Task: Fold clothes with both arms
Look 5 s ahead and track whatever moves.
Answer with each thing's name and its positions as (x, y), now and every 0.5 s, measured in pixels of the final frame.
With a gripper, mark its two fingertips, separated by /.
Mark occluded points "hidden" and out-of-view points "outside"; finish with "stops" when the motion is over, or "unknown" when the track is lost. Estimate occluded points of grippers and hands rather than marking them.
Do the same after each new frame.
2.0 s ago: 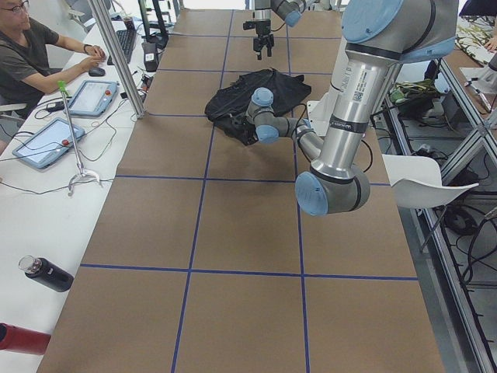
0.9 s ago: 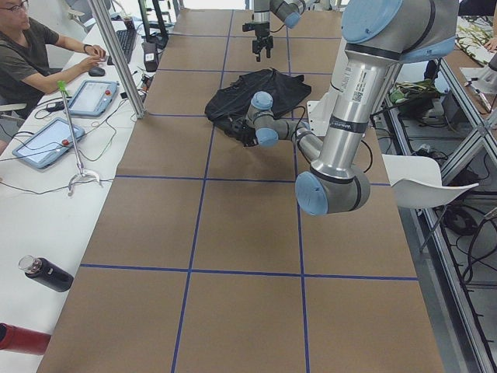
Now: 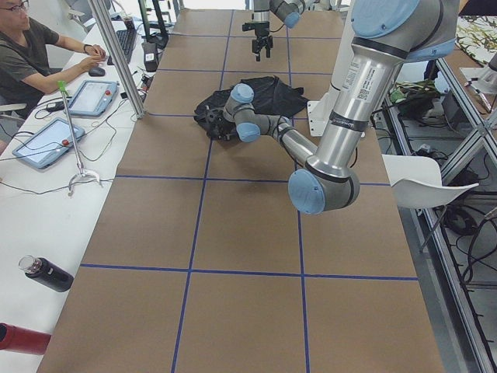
black garment: (251, 105) (242, 109) (235, 112) (230, 113) (225, 114) stops
robot's left gripper: (225, 138)/(225, 138) (183, 133)/(183, 132) (163, 125)/(163, 124) (161, 122)/(160, 119) (175, 133)/(174, 116) (187, 139)/(188, 121) (196, 145)/(197, 127) (197, 148)/(198, 129) stops
robot's right gripper: (260, 61)/(269, 57) (259, 61)/(269, 57) (259, 61)/(268, 58) (255, 64)/(264, 61) (255, 77)/(263, 73) (257, 90)/(260, 84) (259, 97)/(256, 92) (263, 103)/(259, 99) (265, 106)/(262, 102) stops

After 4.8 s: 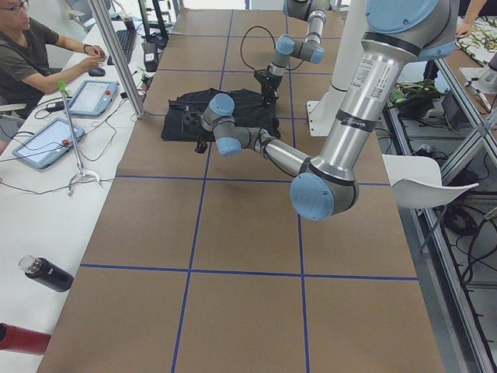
robot's right gripper: (266, 107)/(264, 104) (266, 106)/(264, 104) (265, 105)/(263, 103) (265, 103)/(264, 102) (265, 100)/(265, 100) (266, 98)/(266, 98) (269, 100)/(267, 98) (270, 101)/(268, 99) (271, 101)/(270, 100) (270, 98)/(270, 98) (272, 87)/(272, 87)

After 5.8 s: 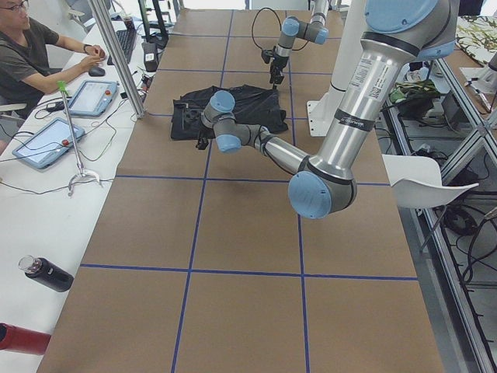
robot's left gripper: (198, 146)/(198, 127) (198, 146)/(198, 127) (198, 146)/(198, 127) (198, 145)/(198, 127) (198, 145)/(198, 127) (198, 145)/(198, 126) (198, 145)/(198, 126) (198, 145)/(198, 126) (198, 145)/(198, 126) (207, 137)/(204, 118) (240, 121)/(230, 103)

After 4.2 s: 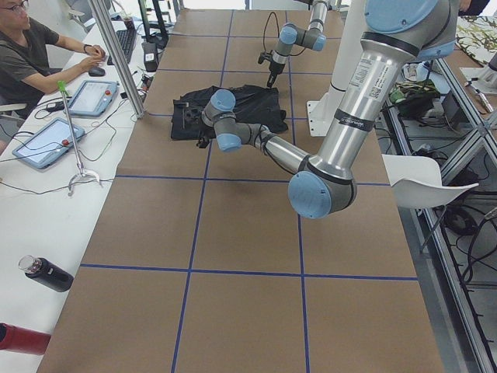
robot's left gripper: (199, 144)/(198, 125) (219, 131)/(214, 112) (250, 117)/(240, 101) (271, 125)/(258, 111) (284, 129)/(272, 118) (290, 130)/(279, 120) (291, 131)/(280, 121) (291, 131)/(281, 122) (292, 131)/(283, 124) (287, 127)/(286, 126) (285, 117)/(284, 117)
robot's right gripper: (268, 90)/(269, 89) (272, 87)/(272, 87) (277, 86)/(277, 86) stops

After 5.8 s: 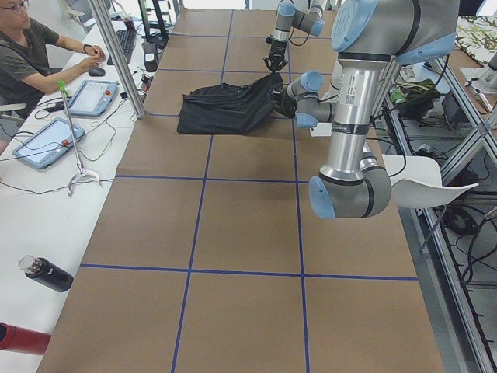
black garment: (230, 106) (224, 107) (219, 108) (214, 108) (210, 108) stops
robot's left gripper: (273, 101)/(273, 101) (252, 98)/(251, 98) (231, 101)/(231, 101) (217, 104)/(216, 104) (201, 108)/(200, 108) (187, 118)/(186, 117) (181, 126)/(169, 112) (183, 127)/(170, 112) (190, 138)/(184, 119) (193, 164)/(198, 144) (189, 204)/(202, 185)
robot's right gripper: (269, 75)/(270, 75) (252, 71)/(253, 72) (233, 69)/(234, 69) (214, 71)/(215, 71) (202, 75)/(203, 75) (194, 81)/(196, 82) (179, 76)/(192, 80) (177, 68)/(193, 71) (189, 49)/(202, 49) (212, 34)/(219, 31) (236, 27)/(237, 21)

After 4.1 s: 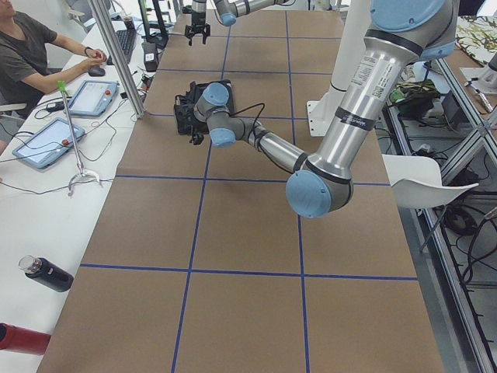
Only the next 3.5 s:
robot's left gripper: (191, 140)/(186, 120) (193, 169)/(199, 150) (189, 208)/(203, 189) (204, 235)/(218, 213) (215, 248)/(226, 222) (211, 247)/(222, 221) stops
robot's right gripper: (191, 46)/(204, 45) (216, 33)/(222, 29) (238, 26)/(239, 20) (252, 22)/(252, 16) (259, 13)/(258, 7) stops

